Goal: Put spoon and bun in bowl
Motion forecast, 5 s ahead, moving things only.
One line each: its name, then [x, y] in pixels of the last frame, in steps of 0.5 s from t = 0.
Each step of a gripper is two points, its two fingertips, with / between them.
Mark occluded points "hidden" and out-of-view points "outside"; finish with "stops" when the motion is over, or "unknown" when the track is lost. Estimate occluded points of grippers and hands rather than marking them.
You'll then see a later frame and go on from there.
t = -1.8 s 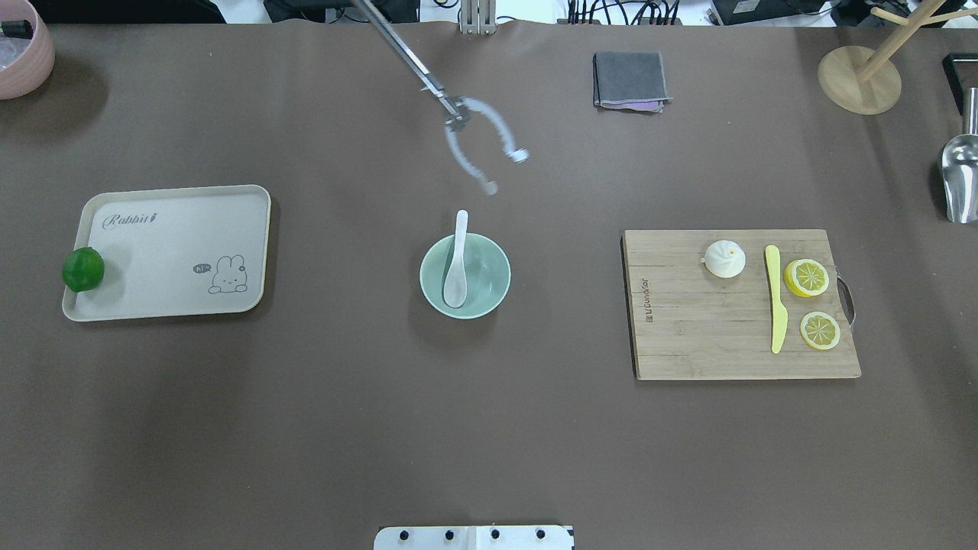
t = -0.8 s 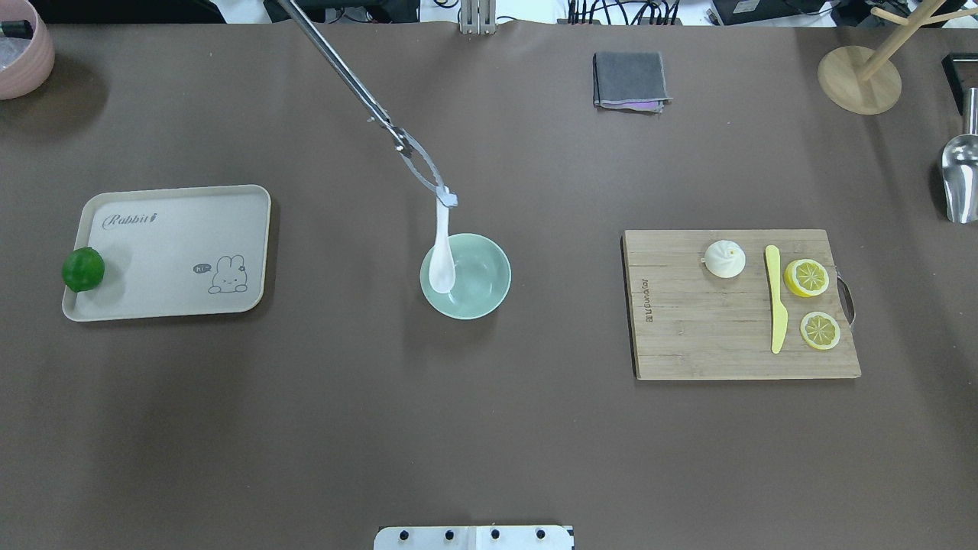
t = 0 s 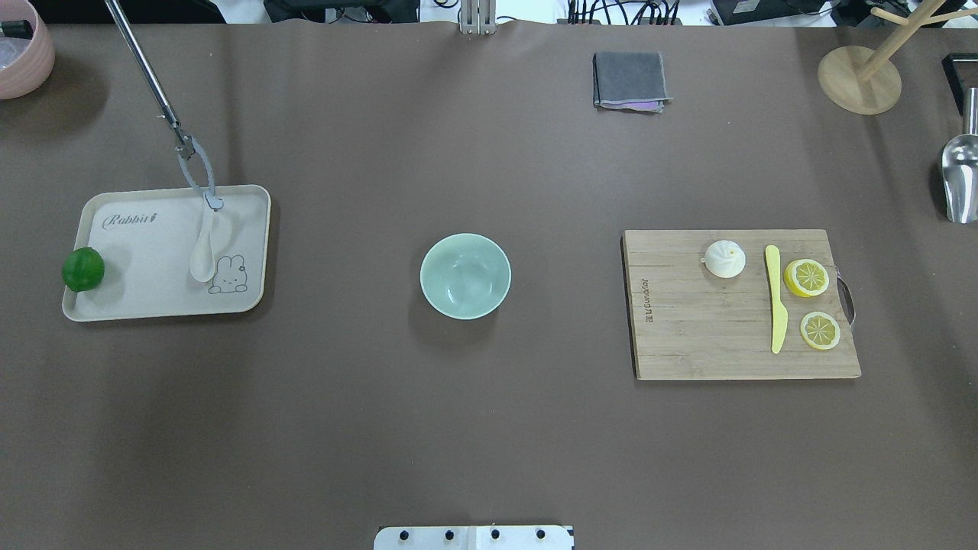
robot's right gripper: outside outside outside outside outside outside outside [830, 208]/[881, 206] [726, 242]/[776, 242] [704, 269]/[751, 268] [718, 272]/[736, 272]

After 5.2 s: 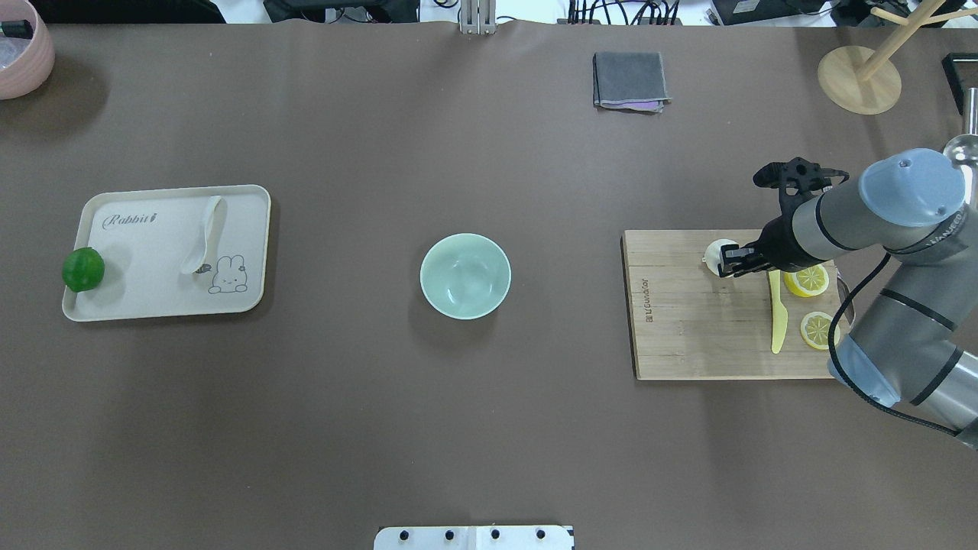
white ceramic spoon: [202, 241] [202, 241] [202, 241] [202, 241] [202, 241] [202, 241] [202, 241] [202, 241] [203, 240] [252, 218] [381, 230]
white steamed bun: [723, 257] [679, 240] [595, 255] hidden hidden [471, 292] stops
robot's left gripper: outside outside [19, 164]/[79, 170] [64, 176]/[123, 181] [99, 184]/[154, 187] [139, 214]/[193, 217] [163, 228]/[209, 233] [180, 231]/[211, 235] [196, 231]/[207, 233] [258, 202]/[269, 202] [382, 218]/[393, 216]
robot's right gripper: [721, 270]/[733, 270] [684, 253]/[692, 254] [534, 290]/[540, 291] [463, 307]/[469, 308] [464, 292]/[468, 293] [451, 272]/[492, 280] [505, 253]/[564, 266] [549, 246]/[608, 257] [570, 242]/[629, 253] [628, 230]/[688, 238] [704, 214]/[764, 218]

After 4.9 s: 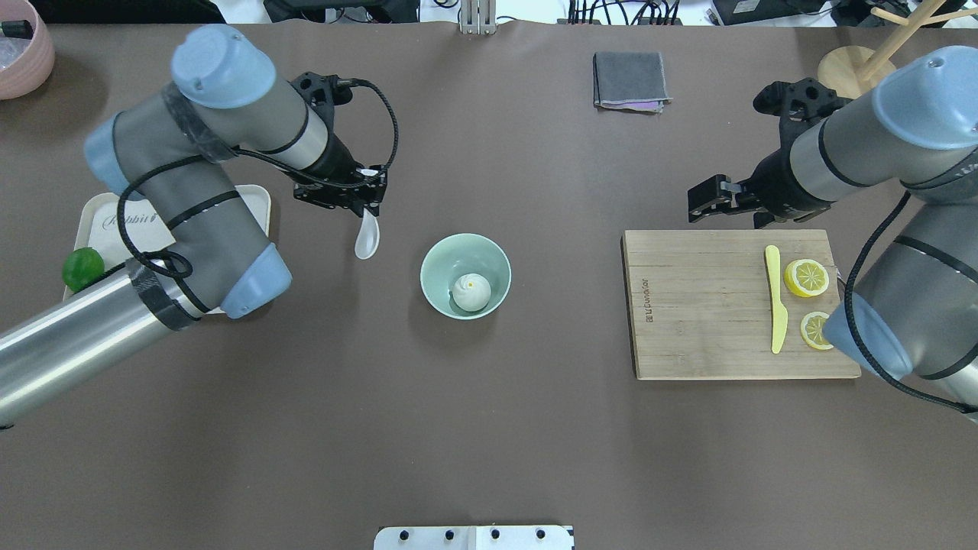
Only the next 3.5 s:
white ceramic spoon: [368, 225] [438, 255] [443, 267] stops
robot's left gripper: [360, 211]/[371, 210] [435, 244]/[446, 243] [423, 242]/[450, 238] [279, 190]/[337, 190] outside/[62, 155] outside outside outside
robot's right gripper: [690, 216]/[750, 222] [735, 208]/[795, 211] [755, 216]/[815, 219] [803, 204]/[864, 206] [940, 188]/outside outside outside outside

